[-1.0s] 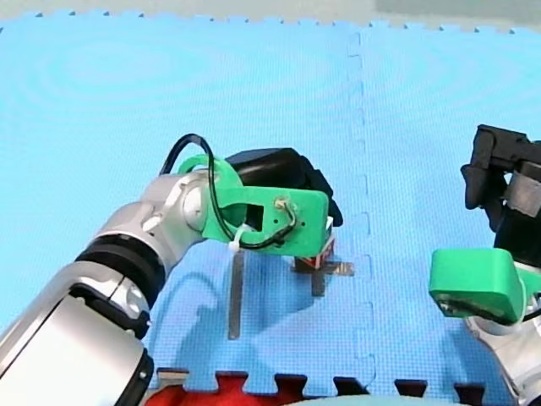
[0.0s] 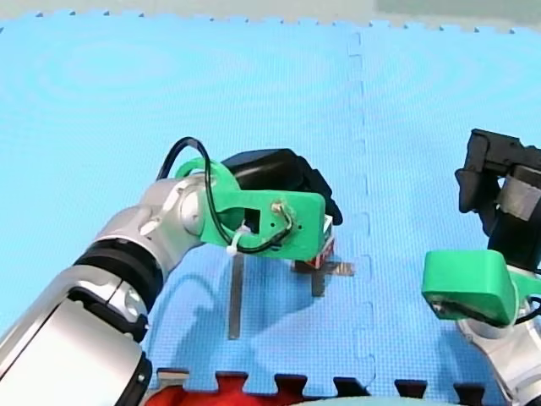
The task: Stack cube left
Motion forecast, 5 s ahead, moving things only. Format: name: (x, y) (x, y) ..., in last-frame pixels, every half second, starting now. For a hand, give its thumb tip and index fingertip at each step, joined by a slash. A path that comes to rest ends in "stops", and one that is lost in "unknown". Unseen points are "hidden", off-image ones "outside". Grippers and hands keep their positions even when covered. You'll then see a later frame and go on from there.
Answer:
left robot hand: (304, 237)/(338, 222) (328, 244)/(358, 201) (343, 247)/(372, 182) (342, 243)/(371, 169) (310, 180)/(342, 91) (243, 107)/(277, 2) (201, 82)/(238, 12) (159, 57)/(198, 22) (149, 63)/(177, 37) (147, 70)/(171, 40) (145, 78)/(164, 43)
right robot hand: (464, 211)/(461, 175) (463, 211)/(459, 177) (463, 211)/(460, 178) (465, 213)/(462, 179) (466, 216)/(463, 183) (469, 219)/(465, 186) (477, 207)/(471, 177) (485, 195)/(476, 167) (494, 162)/(482, 138) (492, 160)/(480, 135) (490, 157)/(479, 132)

